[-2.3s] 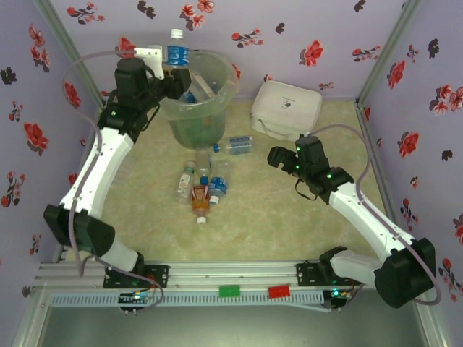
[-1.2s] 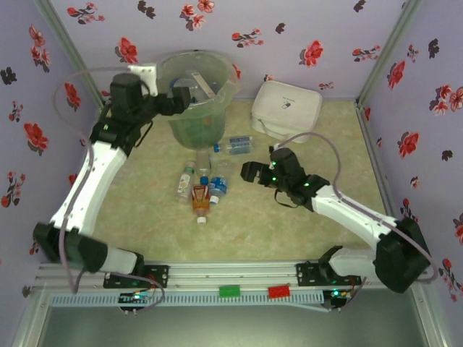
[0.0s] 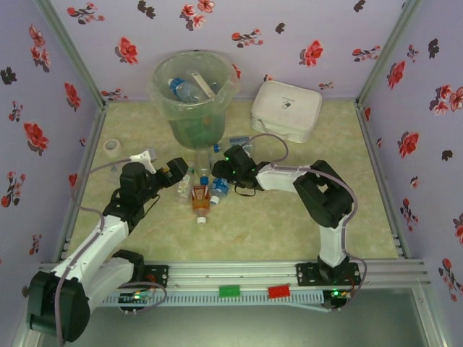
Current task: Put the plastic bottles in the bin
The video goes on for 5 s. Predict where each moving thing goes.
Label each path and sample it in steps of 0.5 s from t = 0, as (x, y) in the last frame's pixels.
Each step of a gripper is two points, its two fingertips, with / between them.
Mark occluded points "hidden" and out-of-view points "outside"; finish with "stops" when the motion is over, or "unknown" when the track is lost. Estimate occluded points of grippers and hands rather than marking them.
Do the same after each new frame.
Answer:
blue-label bottle with white cap: (220, 182) (228, 176) (240, 164) (248, 161) (253, 166) (251, 165) (240, 139) (202, 77) (184, 59) (209, 82) (210, 82)
robot's left gripper: (169, 169)/(185, 161) (187, 182)/(203, 176) (228, 175)/(242, 176) (246, 171)/(257, 173) (252, 172)/(260, 172) (252, 170)/(259, 171) (235, 144)/(245, 145) (197, 83)/(211, 86) (177, 64)/(192, 66) (176, 76)/(201, 78) (170, 130)/(192, 127)
robot's right gripper: (217, 171)/(233, 177) (224, 171)/(235, 175) (236, 144)/(246, 149) (245, 155)/(255, 159) (248, 154)/(260, 159) (260, 144)/(279, 153) (276, 154)/(297, 164) (276, 161)/(298, 171) (275, 164)/(298, 173) (274, 166)/(297, 174) (248, 145)/(271, 148)

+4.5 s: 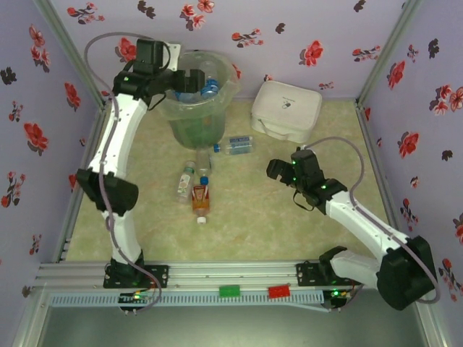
pale blue bottle with blue cap: (235, 145) (235, 146) (234, 147) (234, 148) (233, 149) (232, 149) (232, 151) (236, 155) (242, 144) (244, 138) (236, 126)
robot's left gripper: (175, 77)/(201, 78) (170, 132)/(192, 129) (194, 176)/(212, 169) (192, 172)/(210, 164) (188, 170)/(206, 162) (183, 167)/(203, 160) (182, 166)/(202, 159) (187, 170)/(204, 160) (219, 148)/(235, 138) (239, 141)/(249, 132) (239, 136)/(247, 131)
robot's right gripper: (274, 166)/(297, 174) (248, 145)/(270, 147) (233, 134)/(252, 134) (228, 132)/(246, 131) (233, 156)/(252, 152) (237, 152)/(256, 139) (232, 167)/(246, 154) (239, 169)/(248, 161) (245, 161)/(256, 155) (242, 156)/(252, 150) (237, 157)/(257, 147)

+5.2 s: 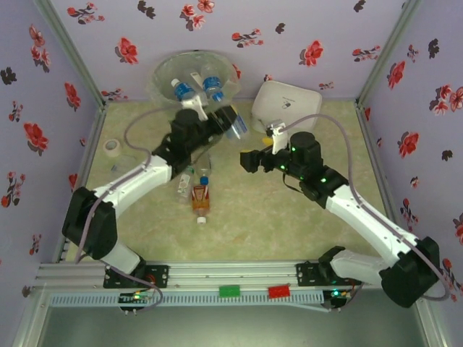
pale blue bottle with blue cap: (231, 119) (191, 53) (193, 68) (196, 84) stops
white and green label bottle: (186, 183) (186, 183) (186, 183) (186, 183) (186, 183) (185, 183) (185, 182) (184, 182) (179, 182) (173, 182) (169, 182)
robot's left gripper: (226, 115)/(235, 109) (185, 47)/(195, 43) (181, 68)/(191, 64) (168, 71)/(189, 63) (159, 138)/(179, 130) (166, 175)/(188, 170) (173, 184)/(191, 181) (172, 184)/(190, 181) (172, 182)/(184, 180) (161, 175)/(173, 173) (161, 185)/(178, 181)
robot's right gripper: (241, 152)/(262, 141) (254, 147)/(278, 139) (256, 151)/(281, 145) (255, 149)/(280, 145) (250, 151)/(275, 149) (248, 150)/(271, 151) (248, 155)/(270, 157) (251, 154)/(274, 156) (253, 155)/(276, 157) stops

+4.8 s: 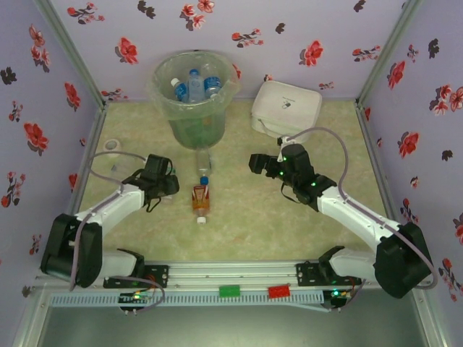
white and green label bottle: (169, 182) (168, 181) (159, 148) (164, 82) (175, 58) (175, 78) (174, 88) stops
orange-label bottle: (200, 202) (200, 202) (200, 202) (200, 202) (200, 202) (200, 202) (200, 202) (200, 202) (200, 202) (189, 176) (176, 144)
robot's left gripper: (161, 186)/(173, 183) (161, 191)/(177, 187) (156, 171)/(168, 167) (157, 89)/(171, 87) (171, 65)/(185, 64) (160, 79)/(187, 78) (159, 112)/(187, 112) (177, 193)/(201, 188) (191, 197)/(215, 194) (197, 197)/(207, 196) (176, 182)/(187, 179)
robot's right gripper: (255, 157)/(277, 159) (256, 158)/(278, 160) (257, 157)/(280, 160) (255, 158)/(277, 161) (260, 155)/(283, 157) (261, 158)/(283, 161) (258, 161)/(280, 164) (246, 164)/(265, 168) (242, 161)/(260, 166) (246, 159)/(265, 164) (252, 156)/(271, 161)

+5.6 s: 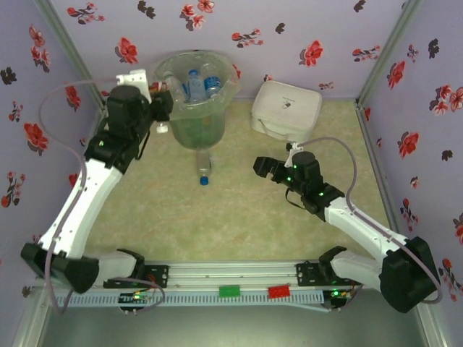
orange-label bottle: (159, 105) (181, 70) stops
robot's left gripper: (153, 94)/(165, 92) (181, 55)/(192, 57) (178, 60)/(188, 62) (170, 56)/(196, 61) (173, 62)/(192, 64) (169, 68)/(194, 68) (152, 124)/(176, 120) (148, 182)/(168, 170) (149, 185)/(166, 173) (161, 178)/(176, 165) (185, 162)/(200, 150)
robot's right gripper: (258, 160)/(278, 165) (259, 162)/(280, 166) (260, 162)/(281, 166) (260, 162)/(280, 166) (259, 162)/(280, 166) (259, 163)/(280, 166) (235, 168)/(256, 169) (200, 171)/(223, 169) (200, 170)/(213, 169) (205, 173)/(217, 170) (199, 172)/(209, 167)

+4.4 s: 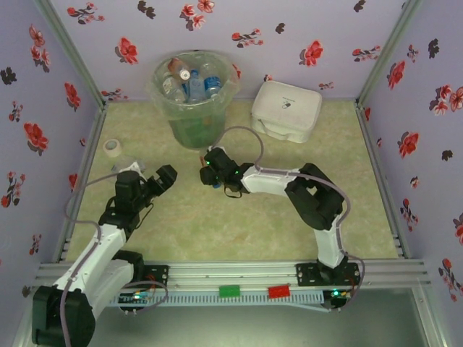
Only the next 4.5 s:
clear bottle with blue cap: (210, 168) (207, 163) (205, 159) (203, 139) (203, 91) (203, 70) (204, 74) (205, 77) stops
robot's left gripper: (158, 182)/(173, 169) (182, 162)/(196, 151) (190, 157)/(203, 147) (195, 144)/(202, 139) (184, 66)/(194, 63) (199, 50)/(209, 48) (190, 61)/(207, 56) (187, 66)/(209, 60) (209, 56)/(229, 55) (236, 59)/(252, 56)
robot's right gripper: (206, 174)/(218, 171) (199, 171)/(209, 165) (201, 173)/(210, 167) (197, 174)/(215, 162) (234, 160)/(256, 151) (256, 165)/(280, 158) (257, 166)/(282, 160) (258, 166)/(283, 161) (265, 164)/(292, 161) (271, 164)/(298, 161)

